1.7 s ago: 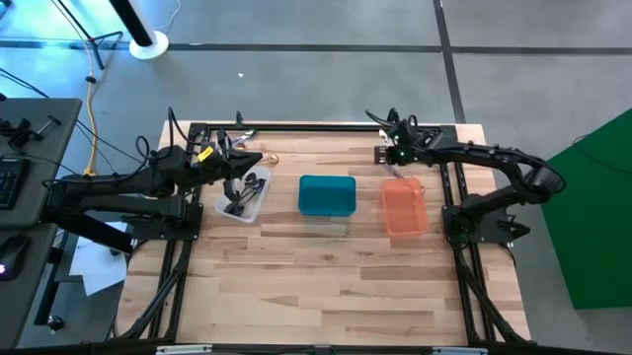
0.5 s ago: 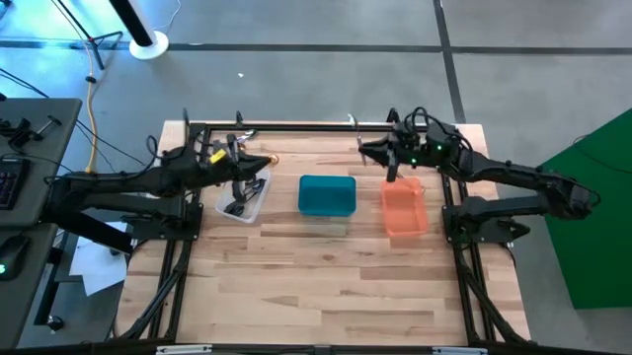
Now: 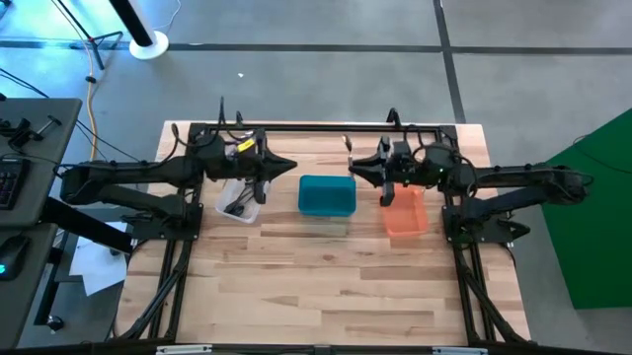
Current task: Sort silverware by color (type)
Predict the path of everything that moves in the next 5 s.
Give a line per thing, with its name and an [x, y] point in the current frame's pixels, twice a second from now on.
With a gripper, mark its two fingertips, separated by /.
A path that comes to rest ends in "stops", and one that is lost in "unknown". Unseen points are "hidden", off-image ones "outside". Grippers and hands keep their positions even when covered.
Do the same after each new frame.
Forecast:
silver spoon: [350, 158] [344, 161] [338, 164] [338, 163] [337, 162] [329, 160] [315, 158] [317, 158] [317, 159] [315, 166] [315, 180]
robot's left gripper: [297, 164]/[297, 164] [294, 162]/[294, 162] [295, 162]/[295, 163] [297, 160]/[297, 161] [301, 155]/[302, 165] [291, 153]/[290, 164] [287, 163]/[287, 167] [286, 166]/[286, 166] [286, 166]/[286, 166] [285, 162]/[285, 162] [278, 153]/[278, 153]
robot's right gripper: [349, 166]/[349, 164] [342, 171]/[342, 169] [337, 172]/[337, 170] [337, 171]/[337, 169] [337, 171]/[337, 168] [326, 169]/[326, 167] [319, 162]/[320, 160] [321, 166]/[321, 164] [321, 167]/[321, 165] [321, 170]/[321, 168] [324, 189]/[324, 187]

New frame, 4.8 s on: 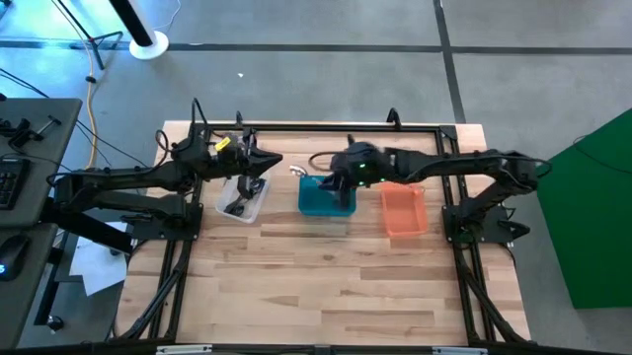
silver spoon: [312, 177] [318, 184] [325, 190] [330, 195] stops
robot's left gripper: [283, 156]/[283, 156] [273, 149]/[273, 149] stops
robot's right gripper: [321, 185]/[322, 183] [329, 197]/[330, 195] [336, 196]/[336, 194] [337, 200]/[338, 198] [337, 200]/[338, 198] [336, 201]/[338, 197] [335, 203]/[338, 199] [333, 204]/[339, 195] [337, 182]/[342, 170] [353, 165]/[357, 151] [354, 163]/[356, 149]

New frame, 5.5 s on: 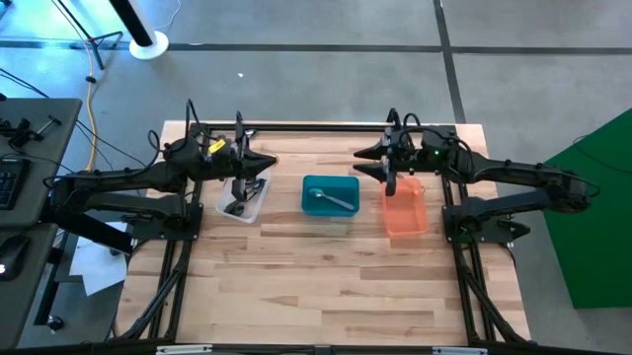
robot's left gripper: [277, 159]/[277, 159] [277, 160]/[277, 160] [277, 162]/[277, 162] [277, 162]/[277, 162] [277, 162]/[277, 162] [277, 161]/[277, 161] [277, 161]/[277, 161] [277, 159]/[277, 159] [276, 150]/[277, 153] [274, 144]/[278, 155] [260, 133]/[268, 141]

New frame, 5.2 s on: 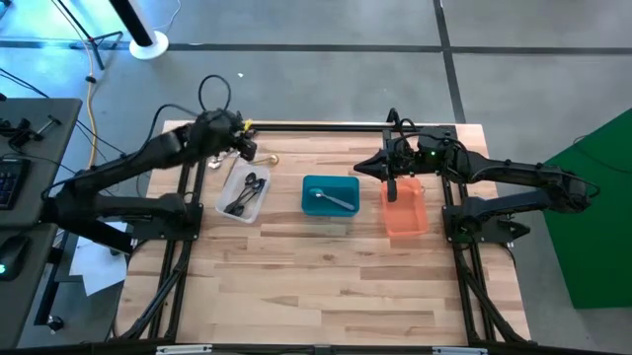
robot's left gripper: [241, 128]/[251, 134] [225, 146]/[235, 151] [223, 150]/[233, 155] [228, 150]/[235, 153] [226, 146]/[233, 147] [228, 151]/[234, 152] [227, 150]/[233, 151] [229, 150]/[235, 151] [230, 153]/[235, 155] [231, 154]/[232, 155] [233, 147]/[234, 147]
robot's right gripper: [354, 167]/[354, 167] [355, 169]/[355, 169] [355, 172]/[355, 171] [356, 173]/[356, 173] [357, 175]/[357, 175] [360, 180]/[360, 180] stops

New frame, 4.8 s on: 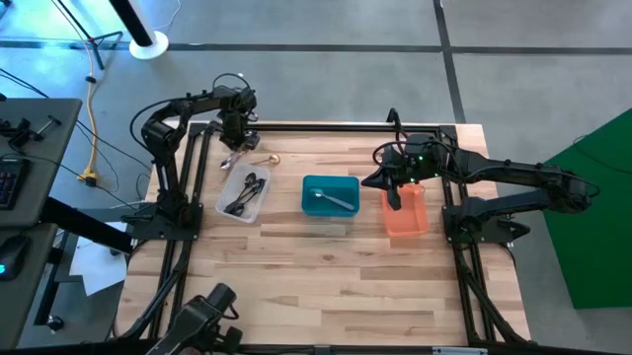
silver spoon: [238, 150] [232, 141] [248, 129] [284, 158] [287, 177] [287, 177] [289, 176] [306, 171] [323, 169] [327, 169] [328, 168]
robot's left gripper: [232, 151]/[233, 151] [230, 141]/[231, 141] [248, 129]/[249, 130] [285, 156]/[286, 157] [289, 175]/[289, 176] [289, 174]/[289, 175] [289, 174]/[289, 175] [306, 170]/[307, 171] [325, 166]/[325, 167] stops
robot's right gripper: [362, 183]/[362, 183] [362, 183]/[362, 183] [362, 183]/[362, 183] [357, 176]/[357, 176] [353, 179]/[353, 179] [353, 179]/[353, 179] [352, 171]/[352, 171] [340, 163]/[341, 160] [325, 163]/[328, 151] [322, 165]/[325, 154] [323, 161]/[324, 158]

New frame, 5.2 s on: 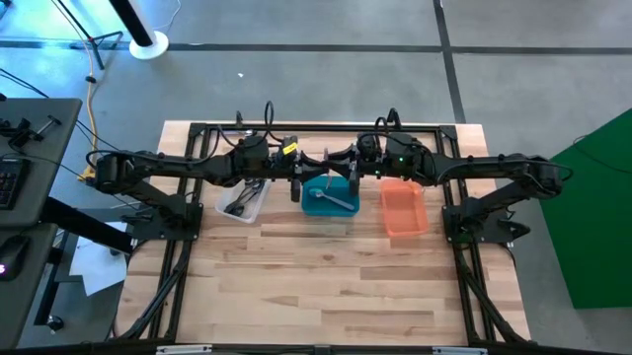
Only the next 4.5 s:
silver spoon: [328, 168] [328, 168] [328, 167] [328, 166] [336, 164] [347, 166] [344, 169] [336, 176] [329, 187] [331, 195]
robot's left gripper: [329, 167]/[329, 168] [329, 166]/[329, 167] [329, 165]/[329, 166] [328, 163]/[329, 168] [306, 152]/[307, 159] [280, 152]/[280, 159] [278, 150]/[277, 157] [275, 143]/[274, 150] stops
robot's right gripper: [323, 162]/[324, 158] [323, 163]/[325, 157] [324, 161]/[325, 159] [324, 161]/[325, 159] [332, 153]/[333, 151] [343, 161]/[343, 158] [343, 162]/[343, 159] [329, 170]/[330, 168] [325, 185]/[325, 183] [326, 192]/[326, 191]

